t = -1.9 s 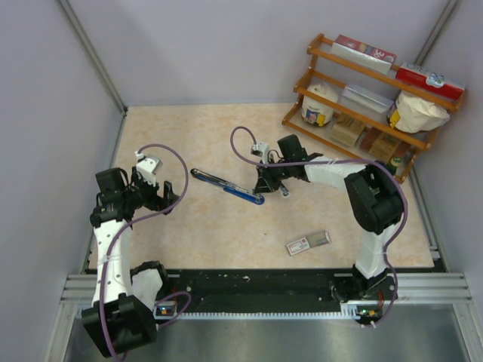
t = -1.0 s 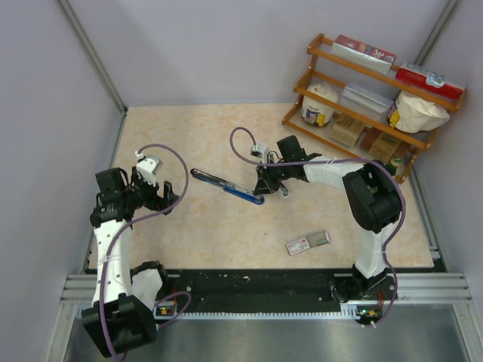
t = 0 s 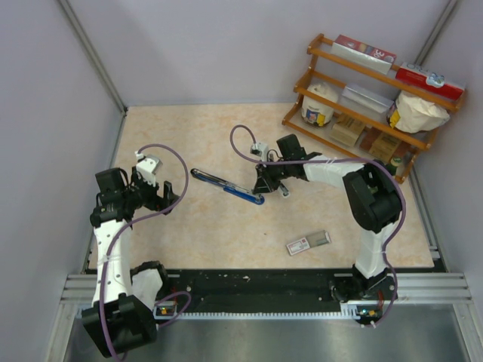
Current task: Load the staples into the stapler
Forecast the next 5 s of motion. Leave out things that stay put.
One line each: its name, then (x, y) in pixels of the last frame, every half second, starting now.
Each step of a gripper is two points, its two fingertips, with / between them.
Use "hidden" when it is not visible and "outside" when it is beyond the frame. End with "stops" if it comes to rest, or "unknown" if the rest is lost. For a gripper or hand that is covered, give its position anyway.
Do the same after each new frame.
robot's right gripper: (253, 192)/(254, 191) (253, 191)/(254, 190) (253, 191)/(254, 190) (254, 191)/(254, 190) (254, 192)/(255, 190) (254, 192)/(255, 190) (254, 192)/(255, 190) (254, 192)/(255, 190) (256, 190)/(257, 188) (256, 190)/(257, 188) (255, 182)/(256, 179)

